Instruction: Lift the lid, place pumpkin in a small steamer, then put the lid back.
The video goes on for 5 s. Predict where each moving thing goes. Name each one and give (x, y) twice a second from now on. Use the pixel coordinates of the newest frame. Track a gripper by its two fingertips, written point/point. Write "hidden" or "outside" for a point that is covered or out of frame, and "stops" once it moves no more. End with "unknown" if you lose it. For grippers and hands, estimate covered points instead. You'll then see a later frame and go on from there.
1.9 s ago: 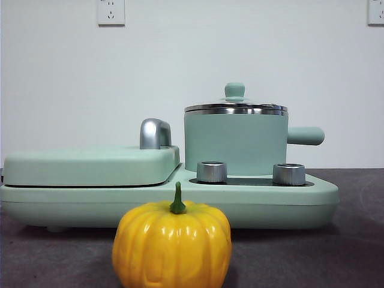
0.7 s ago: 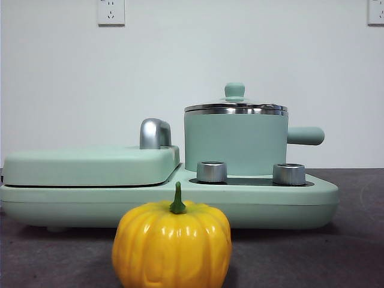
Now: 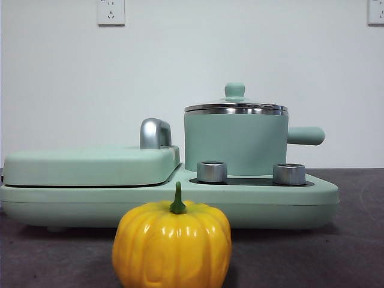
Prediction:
left gripper: outside outside outside (62, 9)/(66, 2) (80, 26)/(91, 15) (113, 8)/(128, 4) (166, 21)/(182, 12) (205, 61)/(223, 51) (219, 85)/(237, 79) (226, 91)/(243, 85) (232, 95)/(247, 90)
right gripper: outside outside outside outside (314, 0)/(329, 4) (318, 3)/(333, 7) (319, 4)/(334, 8) stops

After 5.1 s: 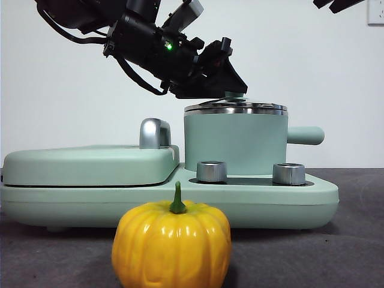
glass lid with green knob: (236, 102) (237, 100) (233, 92) (202, 64) (147, 49) (90, 35) (43, 13) (36, 7) (34, 8) stops
small yellow pumpkin: (172, 245) (172, 245) (172, 245) (172, 245) (172, 245) (172, 245) (172, 245) (172, 245) (172, 245) (178, 243) (212, 197)
left gripper: (232, 95)/(247, 90) (236, 94)/(247, 90) (233, 83)/(244, 79) (205, 50)/(216, 47) (153, 27)/(163, 24) (102, 8)/(110, 5) outside outside outside outside outside
right gripper: (317, 7)/(332, 11) (317, 7)/(332, 11) (318, 8)/(334, 13) (317, 7)/(332, 13) (303, 6)/(315, 15) (239, 44)/(248, 61) (186, 124)/(200, 132) (168, 200)/(187, 192) (164, 255)/(186, 234) (169, 247)/(191, 230) (199, 181)/(228, 172)

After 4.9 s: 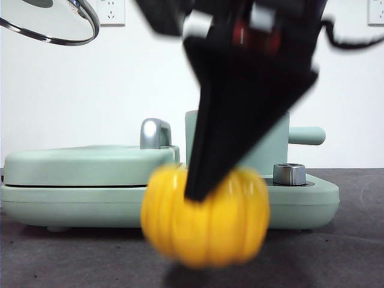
small yellow pumpkin: (205, 214) (257, 82) (264, 19) (239, 53) (229, 83) (225, 110) (225, 129) hidden hidden hidden hidden
right gripper: (194, 198)/(221, 187) (234, 62)/(276, 61) (240, 2)/(289, 2) (219, 42)/(260, 41) (210, 76)/(248, 71) (207, 105)/(241, 100) (207, 127)/(239, 122) (206, 138)/(239, 133) (206, 140)/(239, 136) (203, 148)/(238, 145) (207, 117)/(243, 117)

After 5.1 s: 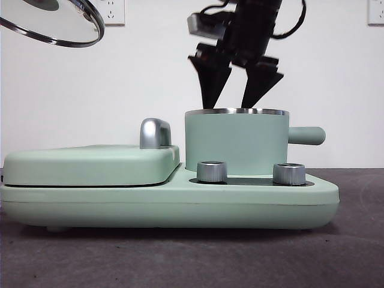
glass lid with green knob: (37, 10) (37, 11) (50, 25) (87, 31) (173, 45) (216, 81) (230, 95) (237, 97) (238, 100) stops
left gripper: outside outside (65, 4)/(73, 0) (99, 7)/(108, 1) (179, 28)/(190, 23) (219, 69)/(229, 65) (230, 87)/(240, 82) (237, 89)/(247, 85) (237, 93)/(249, 90) (235, 94)/(250, 91) (217, 69)/(244, 60)
right gripper: (208, 113)/(244, 113) (252, 51)/(290, 58) (320, 32)/(358, 42) outside outside outside outside outside outside outside outside

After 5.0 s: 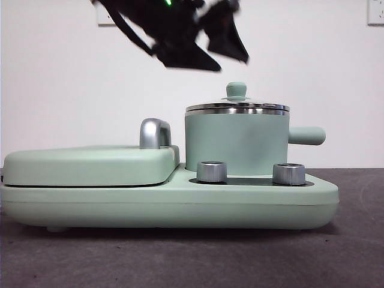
left gripper: (220, 69)/(247, 61) (147, 74)/(178, 55) (62, 93)/(98, 69) (41, 79)/(53, 68) (36, 73)/(42, 66) (28, 55)/(33, 49) outside outside outside outside outside
right gripper: outside outside (313, 74)/(353, 94) (321, 79)/(336, 86) (319, 74)/(326, 79) (319, 74)/(326, 79) (319, 74)/(326, 79) (319, 73)/(326, 79) (319, 73)/(326, 78) (319, 73)/(326, 78) outside

